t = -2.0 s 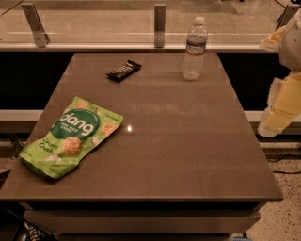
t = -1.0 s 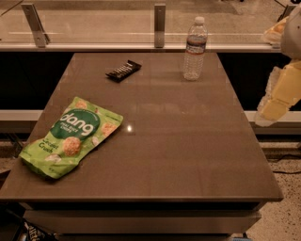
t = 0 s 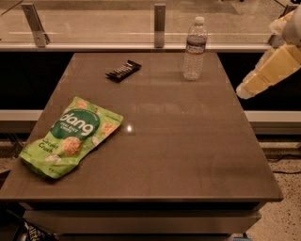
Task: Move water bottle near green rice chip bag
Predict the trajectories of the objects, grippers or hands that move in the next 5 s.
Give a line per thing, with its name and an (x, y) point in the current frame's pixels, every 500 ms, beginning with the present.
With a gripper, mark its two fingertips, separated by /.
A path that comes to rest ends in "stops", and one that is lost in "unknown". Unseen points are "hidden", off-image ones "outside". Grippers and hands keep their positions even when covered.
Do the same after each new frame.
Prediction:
robot gripper with yellow fingers: (242, 93)/(252, 76) (230, 84)/(240, 70) (218, 76)/(229, 64) (208, 67)/(220, 58) (202, 60)/(214, 52) (196, 53)/(208, 46) (193, 51)/(205, 44) (189, 54)/(201, 46) (183, 55)/(194, 46) (177, 54)/(188, 45) (172, 53)/(182, 45)

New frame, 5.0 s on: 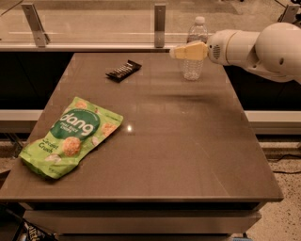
clear water bottle: (195, 50) (194, 50) (190, 50) (188, 51) (185, 51) (182, 50) (178, 49) (177, 49) (171, 56) (163, 67) (154, 78)
robot gripper with yellow fingers: (172, 53)/(182, 45) (171, 52)/(182, 44) (176, 49)/(182, 44) (178, 48)/(182, 43) (176, 47)/(180, 43) (173, 47)/(177, 42) (168, 45)/(173, 40) (167, 45)/(172, 40) (161, 54)/(166, 47) (152, 65)/(159, 57) (143, 77)/(151, 67)

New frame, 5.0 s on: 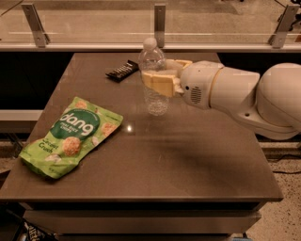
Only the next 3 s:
clear water bottle: (154, 78) (150, 87) (146, 96) (143, 100) (141, 100) (139, 101) (138, 101)
robot gripper with yellow fingers: (143, 77)/(151, 67) (138, 87)/(147, 76) (134, 97)/(143, 85) (132, 100)/(141, 88) (129, 100)/(138, 88) (128, 101)/(137, 89) (127, 102)/(136, 89)

